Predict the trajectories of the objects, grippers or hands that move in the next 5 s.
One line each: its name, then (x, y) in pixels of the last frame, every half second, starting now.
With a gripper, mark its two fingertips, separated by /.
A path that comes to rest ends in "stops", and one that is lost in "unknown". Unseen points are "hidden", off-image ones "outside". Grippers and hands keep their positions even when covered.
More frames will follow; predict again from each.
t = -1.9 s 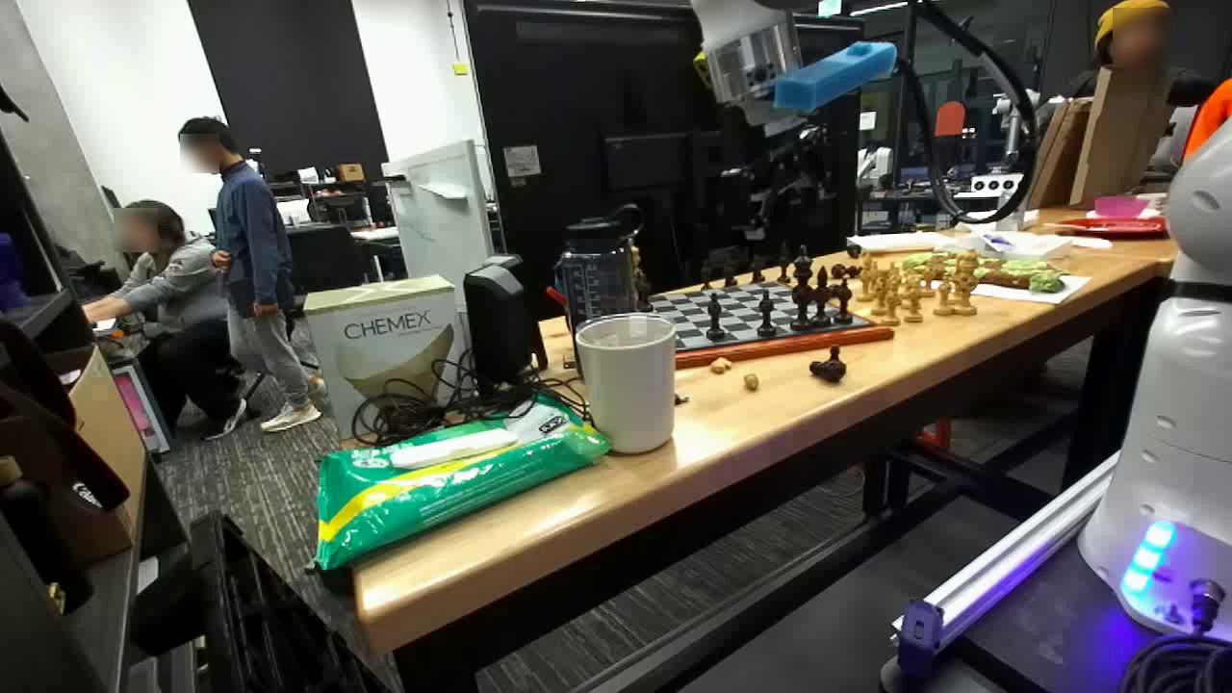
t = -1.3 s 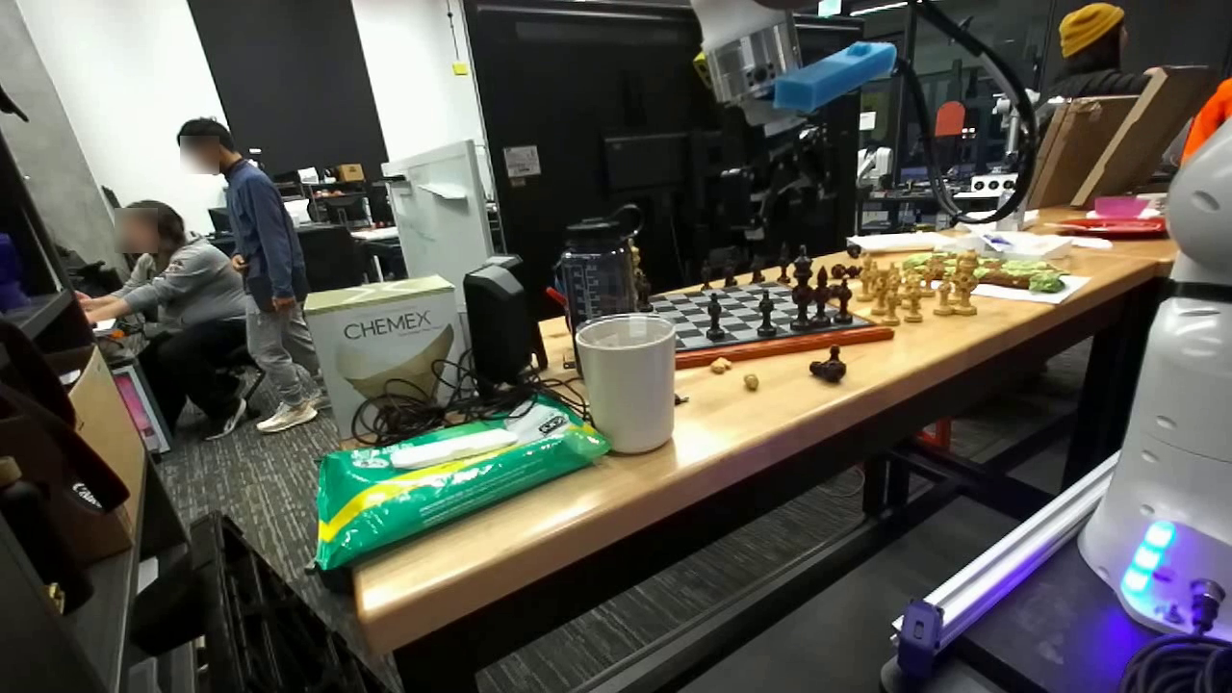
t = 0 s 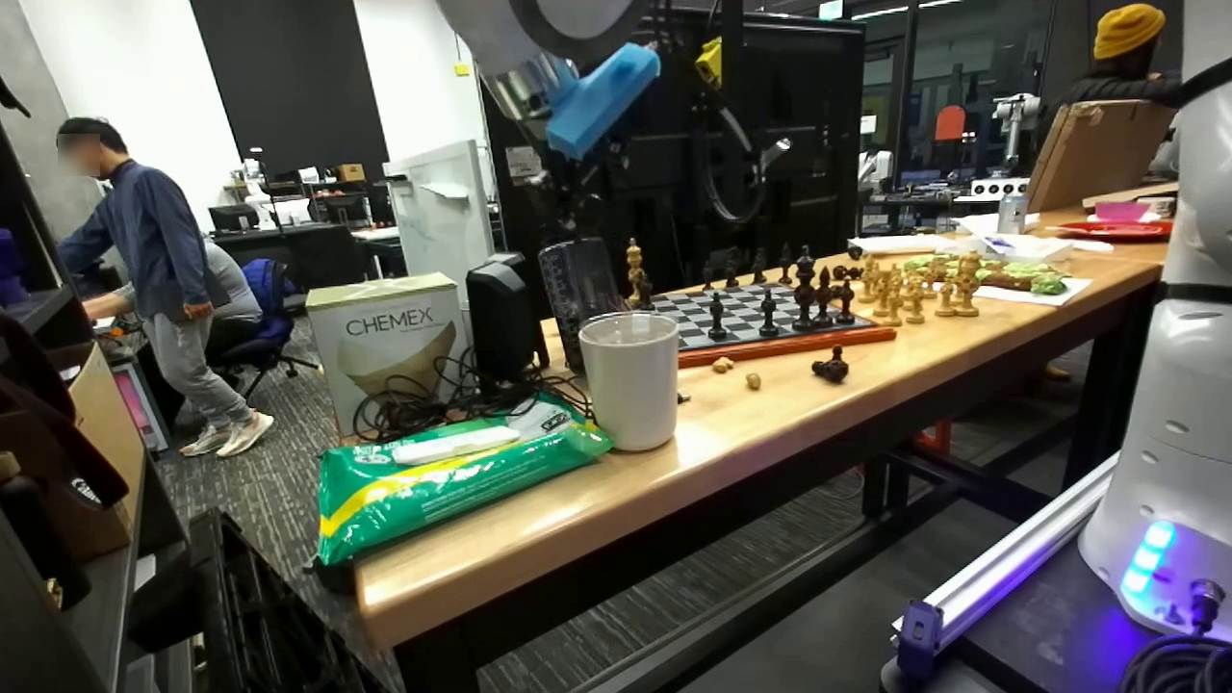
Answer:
black two-finger gripper: (549, 252)/(614, 227) (523, 120)/(565, 109) (508, 40)/(535, 39) outside outside outside outside outside outside (716, 15)/(785, 2) (734, 36)/(806, 17)

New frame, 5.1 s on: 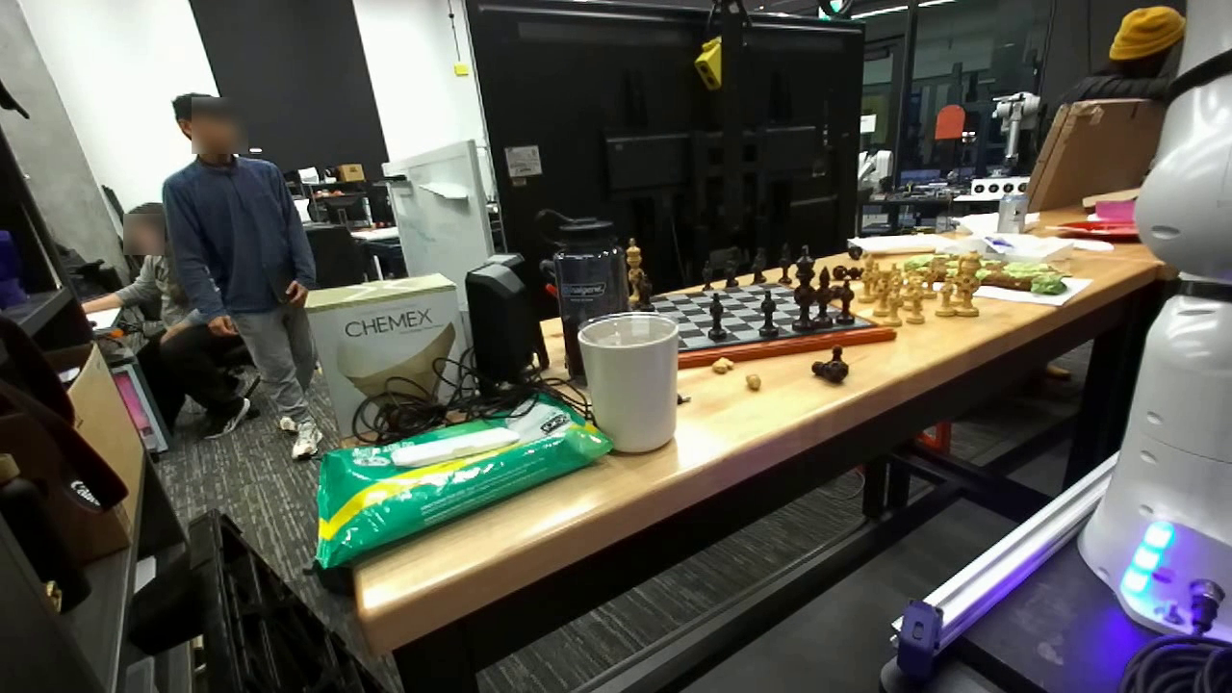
black two-finger gripper: (741, 44)/(814, 23) (746, 77)/(818, 54) (757, 138)/(828, 115) (766, 196)/(838, 173) (767, 198)/(839, 175) (763, 197)/(834, 174) (767, 174)/(840, 156) (764, 173)/(836, 157) (759, 175)/(830, 161) (757, 177)/(828, 163) (752, 177)/(818, 167)

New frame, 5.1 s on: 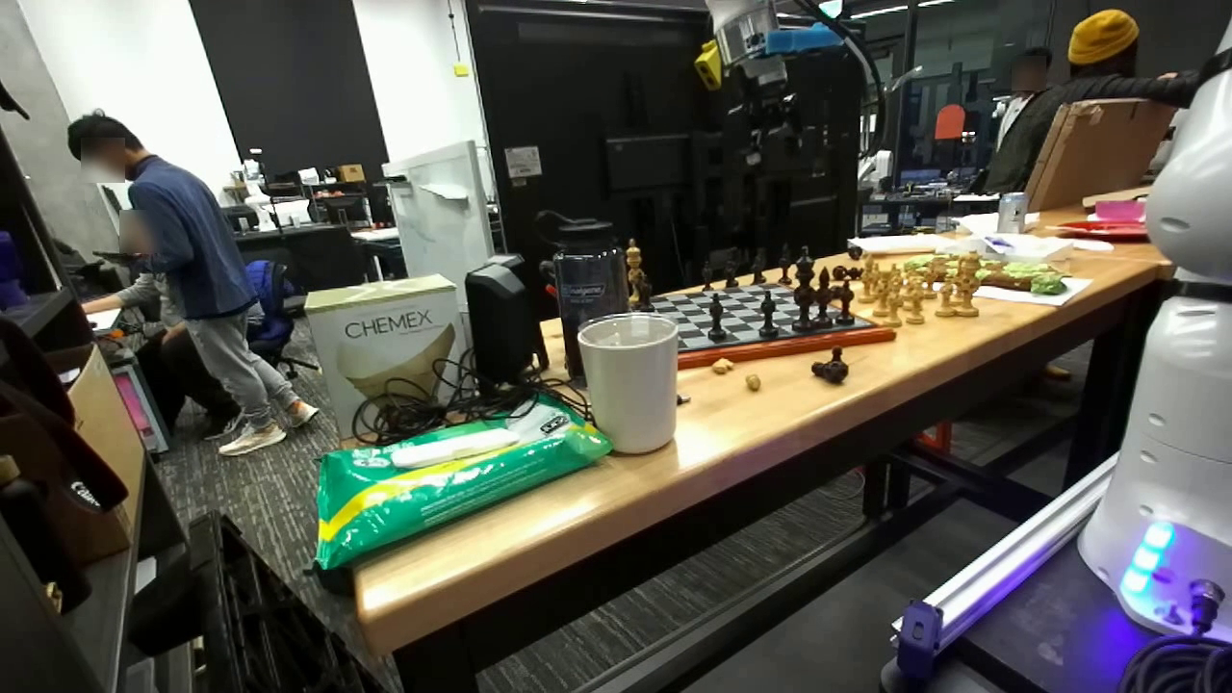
black two-finger gripper: (751, 177)/(816, 167) (749, 180)/(813, 170) (752, 176)/(815, 168) (755, 174)/(817, 167) (755, 175)/(818, 170) (753, 173)/(818, 170) (754, 167)/(821, 166) (756, 162)/(823, 162) (752, 163)/(819, 163) (747, 168)/(812, 168) (733, 181)/(794, 182)

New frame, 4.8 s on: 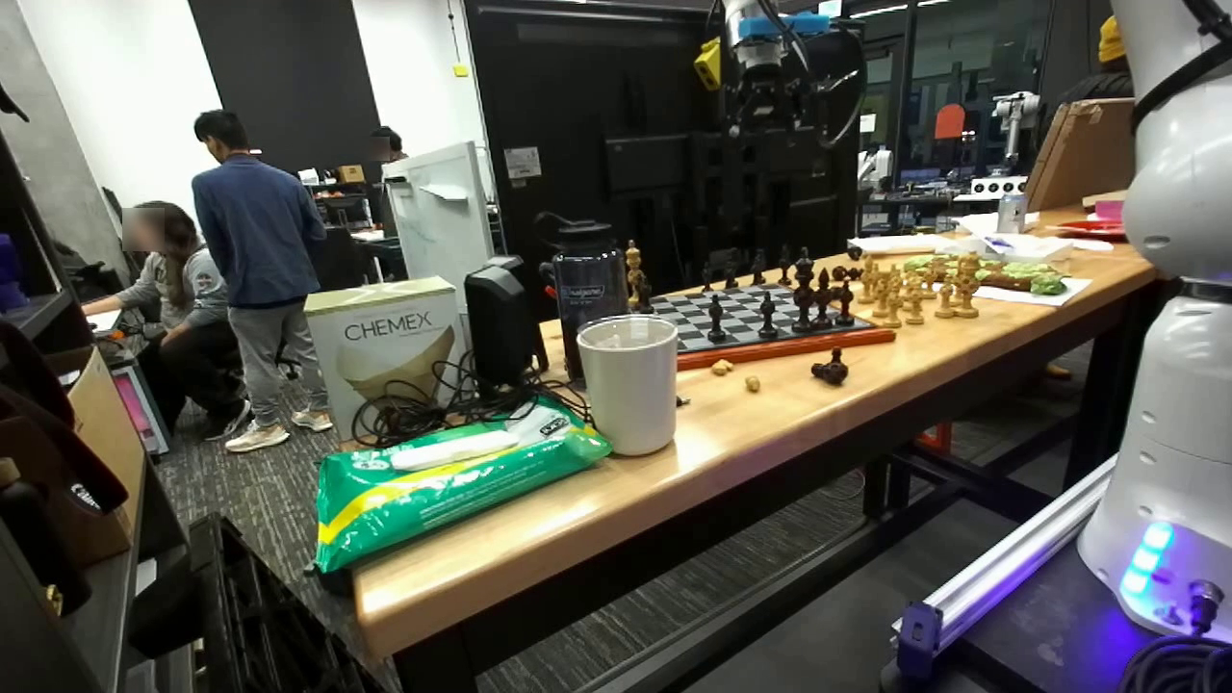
black two-finger gripper: (735, 177)/(799, 177) (729, 187)/(788, 188) (733, 199)/(787, 202) (741, 211)/(792, 215) (747, 220)/(796, 224) (751, 227)/(799, 231) (755, 234)/(801, 238) (755, 239)/(802, 243) (756, 244)/(802, 249) (757, 249)/(803, 255) (760, 254)/(805, 260)

